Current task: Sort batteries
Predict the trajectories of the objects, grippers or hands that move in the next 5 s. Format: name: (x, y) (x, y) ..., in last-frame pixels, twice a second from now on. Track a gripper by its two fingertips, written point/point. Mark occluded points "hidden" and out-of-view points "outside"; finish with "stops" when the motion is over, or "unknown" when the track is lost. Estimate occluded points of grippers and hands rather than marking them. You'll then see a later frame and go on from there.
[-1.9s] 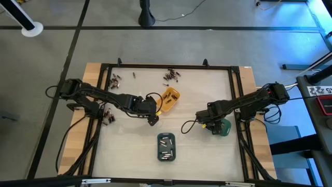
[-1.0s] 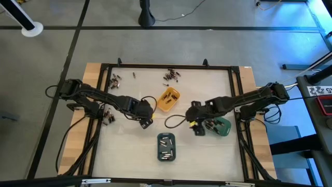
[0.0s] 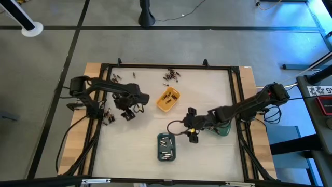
robot's left gripper: (117, 108)/(121, 115) (108, 112)/(111, 119) (110, 114)/(113, 121) (109, 114)/(113, 121) (111, 113)/(114, 120) (115, 110)/(116, 118) (115, 110)/(116, 118) (120, 113)/(120, 120) (118, 117)/(118, 121) (118, 118)/(118, 119) (129, 116)/(129, 117)

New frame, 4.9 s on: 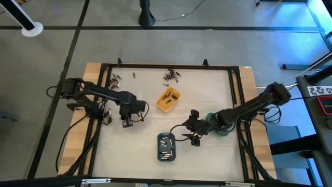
black and copper battery: hidden hidden hidden (179, 120) (179, 120) (179, 120) (190, 118) hidden hidden hidden hidden
robot's left gripper: (125, 117)/(126, 118) (157, 111)/(157, 112) (179, 111)/(178, 112) (179, 117)/(179, 118) (179, 117)/(179, 118) (179, 117)/(179, 119) (176, 116)/(176, 121) (168, 117)/(169, 122) (164, 118)/(165, 123) (158, 124)/(159, 128) (119, 122)/(123, 127)
robot's right gripper: (182, 135)/(183, 125) (202, 127)/(205, 119) (188, 128)/(190, 117) (179, 125)/(180, 116) (177, 125)/(177, 117) (176, 121)/(176, 120) (184, 120)/(185, 119) (212, 123)/(213, 121) (216, 126)/(217, 123) (215, 125)/(216, 122) (205, 117)/(206, 114)

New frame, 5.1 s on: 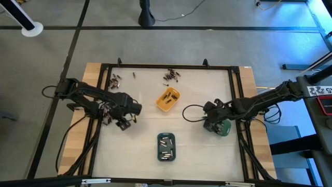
black and copper battery: (110, 119) (110, 119) (111, 119) (111, 119) (112, 119) hidden hidden hidden (175, 109) stops
robot's left gripper: (113, 120)/(117, 125) (108, 117)/(113, 120) (110, 116)/(115, 119) (110, 116)/(115, 120) (113, 118)/(116, 120) (115, 119)/(115, 119) (126, 117)/(127, 118) (163, 111)/(164, 112) (176, 106)/(176, 107) stops
robot's right gripper: (203, 117)/(204, 114) (202, 118)/(203, 114) (201, 117)/(202, 114) (200, 117)/(201, 114) (199, 117)/(201, 114) (199, 117)/(201, 114) (189, 118)/(190, 114) (184, 118)/(185, 114) (180, 114)/(181, 110) (177, 117)/(178, 107) (175, 113)/(176, 104)

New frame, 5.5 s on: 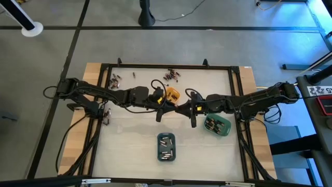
robot's left gripper: (177, 107)/(178, 108) (176, 106)/(176, 109) (162, 109)/(165, 114) (156, 109)/(159, 114) (155, 112)/(159, 117) (155, 112)/(159, 117) (155, 112)/(159, 118) (145, 118)/(148, 123) (123, 114)/(128, 119) (123, 98)/(128, 102) (117, 80)/(123, 82)
robot's right gripper: (175, 110)/(175, 108) (176, 110)/(176, 109) (191, 114)/(192, 113) (215, 124)/(216, 123) (217, 126)/(218, 125) (216, 125)/(217, 123) (214, 126)/(217, 122) (204, 123)/(206, 119) (195, 114)/(198, 109) (195, 114)/(197, 109) (195, 107)/(198, 102)

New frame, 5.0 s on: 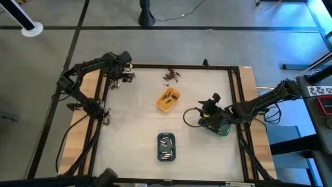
robot's left gripper: (117, 80)/(123, 82) (114, 85)/(119, 88) (114, 85)/(118, 89) (115, 84)/(120, 87) (115, 86)/(120, 88) (116, 87)/(121, 90) (121, 86)/(126, 87) (122, 83)/(128, 83) (123, 81)/(128, 81) (125, 83)/(127, 83) (131, 86)/(131, 86)
robot's right gripper: (195, 107)/(198, 102) (194, 110)/(197, 105) (194, 113)/(196, 108) (194, 115)/(196, 110) (194, 119)/(196, 114) (194, 119)/(196, 114) (195, 121)/(196, 116) (195, 122)/(197, 117) (195, 122)/(197, 117) (197, 127)/(198, 121) (197, 128)/(198, 122)

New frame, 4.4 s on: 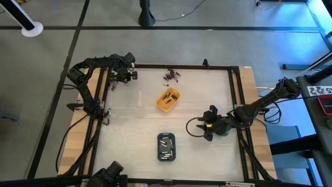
robot's left gripper: (125, 83)/(127, 83) (129, 85)/(130, 85) (145, 97)/(145, 97) (165, 135)/(165, 136) (165, 149)/(165, 149) (165, 144)/(165, 148) (167, 132)/(168, 136) (159, 106)/(161, 109) (146, 89)/(148, 92) (142, 92)/(145, 94) (145, 91)/(148, 93)
robot's right gripper: (196, 126)/(198, 120) (197, 128)/(198, 122) (196, 125)/(198, 119) (194, 124)/(196, 119) (192, 125)/(194, 119) (192, 123)/(194, 118) (192, 121)/(195, 116) (191, 103)/(195, 98) (184, 81)/(187, 78) (180, 70)/(183, 67) (178, 74)/(181, 71)

